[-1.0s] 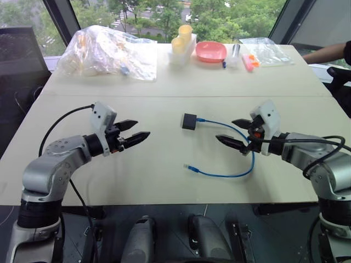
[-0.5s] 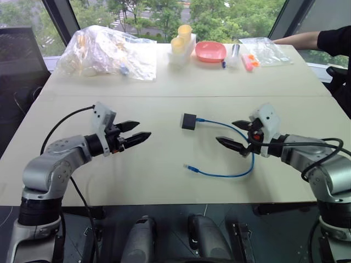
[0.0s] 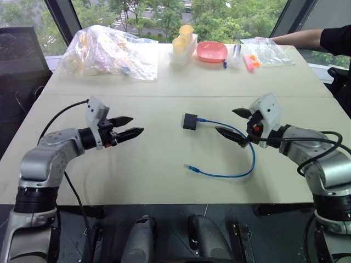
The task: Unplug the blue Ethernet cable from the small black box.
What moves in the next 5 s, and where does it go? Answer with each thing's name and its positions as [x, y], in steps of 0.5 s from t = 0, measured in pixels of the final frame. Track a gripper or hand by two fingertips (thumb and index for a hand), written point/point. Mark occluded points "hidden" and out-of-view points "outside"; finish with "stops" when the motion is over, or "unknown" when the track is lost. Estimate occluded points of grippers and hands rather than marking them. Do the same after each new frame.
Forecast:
small black box: [189, 122] [185, 122] [184, 121] [183, 118] [180, 96] [168, 78] [163, 83] [160, 87] [158, 87] stops
blue Ethernet cable: [228, 150] [224, 150] [223, 149] [221, 147] [218, 137] [214, 125] [211, 126] [209, 127] [209, 127] [210, 127] [207, 127]
clear plastic bottle: hidden [247, 38] [245, 35] [245, 35] [251, 38] [255, 38] hidden hidden hidden hidden hidden
left gripper: [144, 129]/[133, 118] [146, 118]/[143, 103] [143, 123]/[137, 108] [143, 121]/[135, 106] [150, 96]/[144, 88] [164, 86]/[158, 81] [167, 88]/[162, 83] [165, 92]/[161, 87] [163, 92]/[160, 86] stops
right gripper: [215, 128]/[232, 110] [189, 118]/[201, 104] [192, 121]/[202, 110] [195, 119]/[199, 114] [197, 97]/[198, 93] [187, 77]/[188, 73] [180, 85]/[182, 75] [174, 93]/[179, 77] [171, 90]/[177, 78] [168, 86]/[176, 78] [167, 84]/[172, 81]
human hand on the left: [259, 42]/[254, 39] [250, 36]/[242, 33] [248, 35]/[241, 28] [247, 35]/[241, 26] [255, 36]/[247, 30] [261, 39]/[255, 35] [264, 44]/[260, 43] [273, 49]/[269, 49] [296, 62]/[291, 64] [318, 75]/[314, 79] [336, 79]/[332, 85]

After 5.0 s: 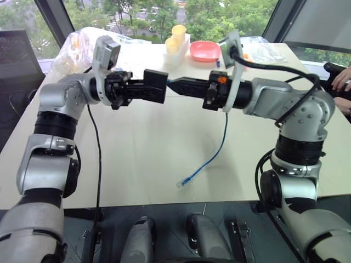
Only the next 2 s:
small black box: [155, 86] [148, 83] [165, 89] [169, 102] [168, 112]
blue Ethernet cable: [207, 127] [220, 122] [228, 150] stops
left gripper: [161, 93]/[157, 84] [154, 90]/[150, 81] [171, 96]/[167, 89] [174, 107]/[168, 101] [178, 113]/[172, 106]
right gripper: [167, 84]/[172, 81] [201, 61]/[203, 59] [210, 112]/[211, 110] [203, 107]/[217, 102] [202, 101]/[221, 97]
human hand on the left: [336, 79]/[332, 85] [339, 78]/[337, 84] [336, 79]/[333, 85] [334, 84]/[331, 91] [334, 88]/[331, 95]

